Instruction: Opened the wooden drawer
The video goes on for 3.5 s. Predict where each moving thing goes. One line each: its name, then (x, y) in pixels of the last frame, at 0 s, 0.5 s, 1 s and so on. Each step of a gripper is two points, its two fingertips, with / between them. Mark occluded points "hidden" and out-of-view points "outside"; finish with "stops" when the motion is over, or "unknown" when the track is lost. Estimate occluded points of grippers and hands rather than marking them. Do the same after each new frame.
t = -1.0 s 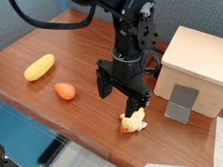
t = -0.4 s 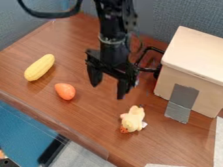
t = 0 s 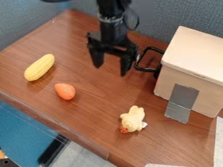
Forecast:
wooden drawer with red front: (186, 71) (186, 71) (186, 71) (186, 71) (186, 71) (171, 67) (156, 62) (145, 58)
black robot gripper: (98, 68)/(123, 76) (111, 66)/(135, 71) (123, 63)/(148, 65) (132, 62)/(152, 64) (139, 62)/(144, 63) (123, 59)/(129, 59) (109, 55)/(116, 55) (98, 51)/(105, 52)

